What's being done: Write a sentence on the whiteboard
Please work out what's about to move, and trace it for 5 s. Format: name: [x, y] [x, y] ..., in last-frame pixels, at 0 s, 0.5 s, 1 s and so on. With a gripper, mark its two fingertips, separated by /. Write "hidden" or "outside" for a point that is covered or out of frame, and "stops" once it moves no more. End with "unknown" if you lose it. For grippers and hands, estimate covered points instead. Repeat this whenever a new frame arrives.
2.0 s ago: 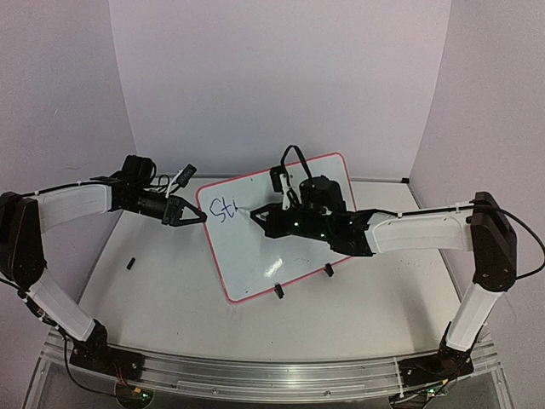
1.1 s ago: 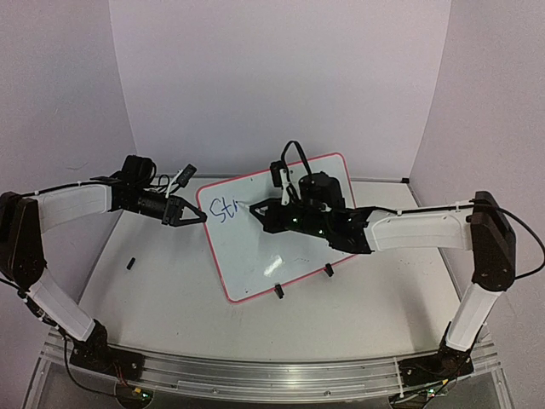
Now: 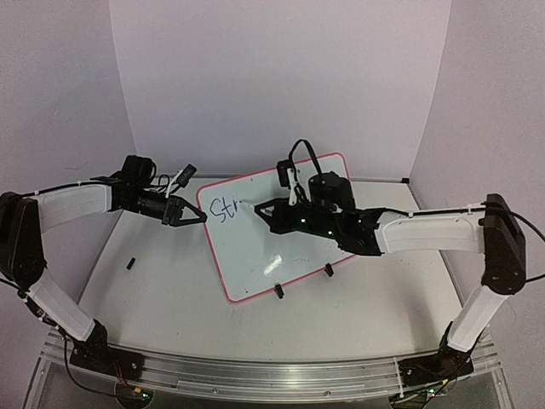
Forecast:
white marker pen: [256, 209] [260, 206] [257, 211] [259, 217] [261, 211] [262, 205] [263, 207] [266, 214] [264, 205] stops
right gripper: [255, 210]/[255, 206] [259, 208]/[260, 204] [256, 213]/[257, 208] [257, 218]/[258, 214] [260, 213]/[260, 208] [259, 207]/[260, 203] [262, 208]/[263, 204] [264, 216]/[265, 212] [262, 207]/[263, 203] stops

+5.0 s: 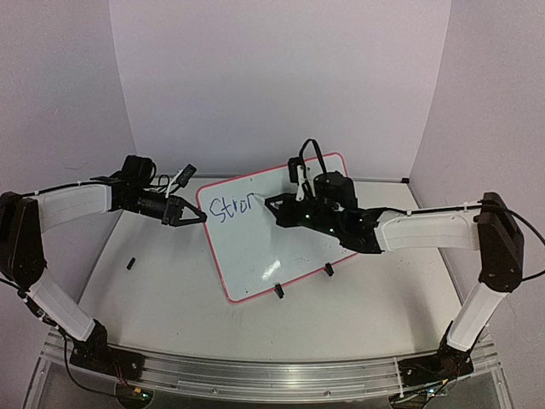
white marker pen: [267, 202] [272, 213] [277, 208] [278, 204] [276, 207] [276, 208] [277, 203] [279, 209] [281, 220] [278, 218] [281, 207]
right gripper: [265, 204]/[266, 199] [270, 214]/[271, 210] [276, 210]/[276, 206] [277, 205]/[277, 201] [275, 208]/[276, 204] [274, 209]/[275, 205] [276, 205]/[276, 200] [278, 210]/[279, 206] [280, 221]/[281, 216] [276, 219]/[277, 215] [278, 208]/[279, 204]

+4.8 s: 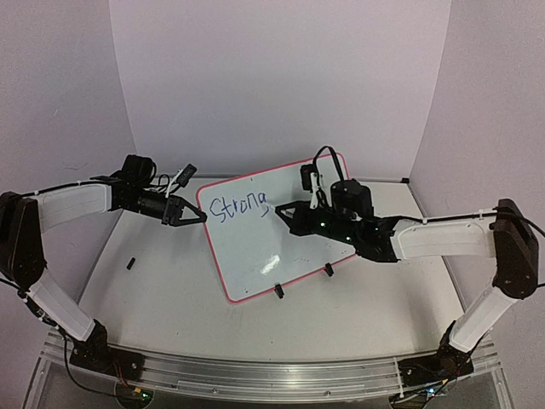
white marker pen: [278, 210] [284, 203] [288, 199] [285, 207] [286, 204] [285, 200] [284, 203] [287, 208] [291, 201] [291, 195] [292, 195]
right gripper: [275, 211]/[276, 207] [282, 204]/[283, 199] [286, 200]/[288, 196] [283, 208]/[284, 203] [284, 205]/[286, 200] [283, 201]/[284, 197] [282, 204]/[283, 200] [286, 209]/[286, 205] [289, 202]/[290, 198] [290, 196]/[290, 192] [290, 196]/[291, 192]

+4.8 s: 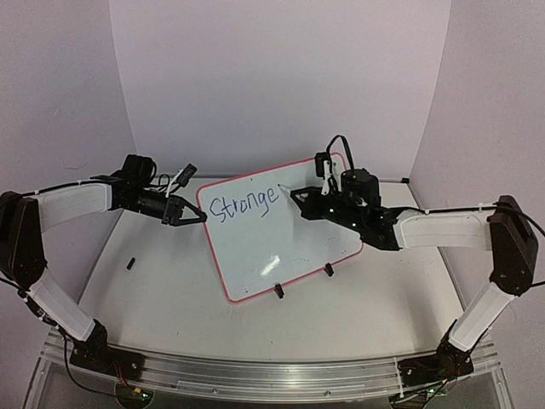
white marker pen: [292, 194] [292, 196] [291, 198] [293, 198] [295, 198] [316, 178] [324, 186] [313, 198] [310, 198] [313, 193] [312, 190]
right gripper: [290, 195]/[291, 191] [290, 198]/[291, 193] [290, 200]/[290, 196] [291, 199]/[292, 195] [294, 199]/[295, 194] [314, 178]/[315, 174] [322, 187]/[323, 183] [312, 199]/[312, 195] [308, 199]/[309, 195] [311, 194]/[312, 189] [310, 191]/[312, 187]

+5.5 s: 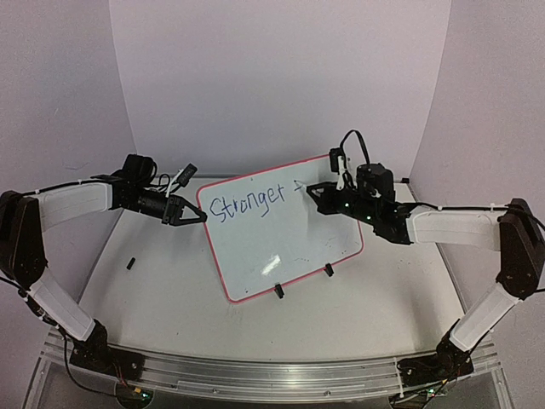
white marker pen: [308, 190] [311, 203] [315, 199] [312, 181] [312, 191] [316, 202] [315, 198] [316, 195] [318, 196] [324, 193] [324, 194]
right gripper: [306, 191]/[307, 187] [310, 204]/[311, 199] [314, 200]/[314, 196] [311, 182]/[311, 178] [310, 191]/[311, 187] [314, 203]/[315, 199] [313, 199]/[314, 195] [315, 196]/[316, 193] [316, 197]/[317, 194] [322, 194]/[324, 189] [323, 195]/[324, 191]

